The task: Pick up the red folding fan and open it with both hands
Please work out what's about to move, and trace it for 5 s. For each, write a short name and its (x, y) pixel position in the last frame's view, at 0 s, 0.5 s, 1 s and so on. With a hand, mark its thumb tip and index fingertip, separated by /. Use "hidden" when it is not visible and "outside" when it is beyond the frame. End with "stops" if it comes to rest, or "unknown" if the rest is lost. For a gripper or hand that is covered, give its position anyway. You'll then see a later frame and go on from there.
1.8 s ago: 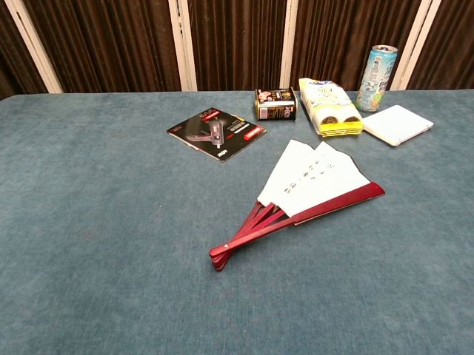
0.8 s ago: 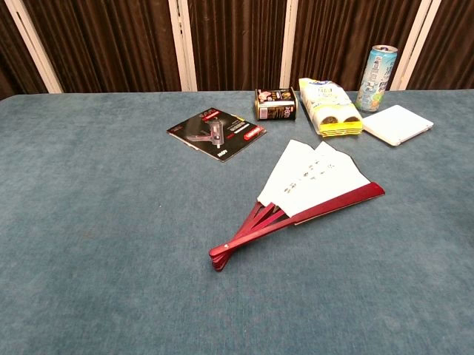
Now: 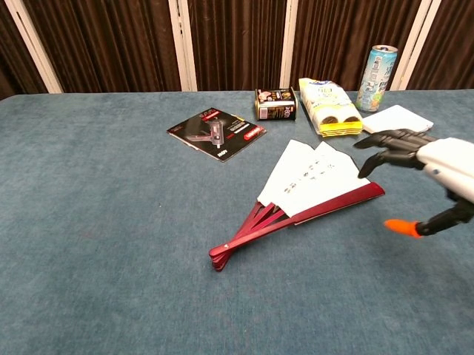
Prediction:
red folding fan: (304, 192) (304, 192) (304, 192) (304, 192) (304, 192) (304, 194) (305, 193) (303, 175) (300, 135) (303, 93) (293, 76)
right robot hand: (385, 223)/(359, 176) (346, 236)/(330, 202) (320, 236)/(308, 203) (311, 244)/(301, 213) (298, 248)/(290, 217) (289, 245)/(284, 222) (284, 235)/(281, 221) (287, 197)/(284, 189) (289, 121)/(290, 115) (296, 41)/(300, 32) (283, 12)/(288, 7)

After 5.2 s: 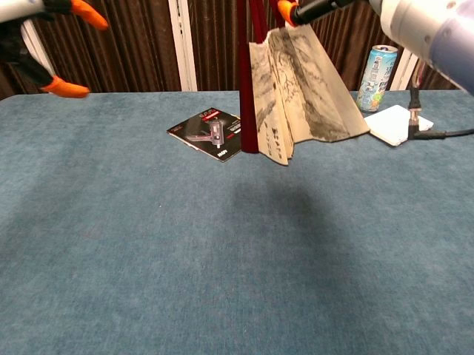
red folding fan: (290, 72) (273, 52) (252, 44) (240, 44) (241, 49) (251, 56) (273, 60) (285, 72) (286, 83) (286, 91) (287, 103)
right robot hand: (280, 3)/(284, 0) outside outside outside outside outside (390, 0)/(387, 0) (390, 7)/(387, 3) (388, 28)/(383, 16) (379, 48)/(373, 37) (374, 73)/(362, 56)
left robot hand: (88, 92)/(106, 27) (152, 110)/(167, 61) (186, 122)/(194, 85) (205, 119)/(203, 95) (188, 112)/(185, 94) (145, 90)/(143, 72) (110, 62)/(108, 47) (95, 55)/(93, 41) (94, 69)/(93, 56) (92, 80)/(91, 67) (95, 93)/(96, 77)

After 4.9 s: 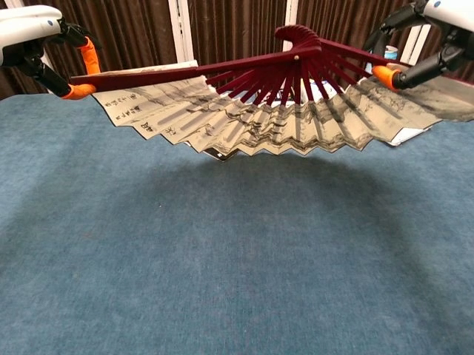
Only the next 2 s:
red folding fan: (285, 98) (295, 122) (300, 155) (305, 189) (307, 203)
right robot hand: (373, 70)/(364, 57) (376, 89)/(353, 53) (373, 128)/(360, 41) (406, 169)/(360, 85) (452, 183)/(416, 99)
left robot hand: (95, 89)/(94, 75) (95, 109)/(103, 82) (93, 117)/(108, 71) (84, 114)/(101, 63) (32, 133)/(55, 58)

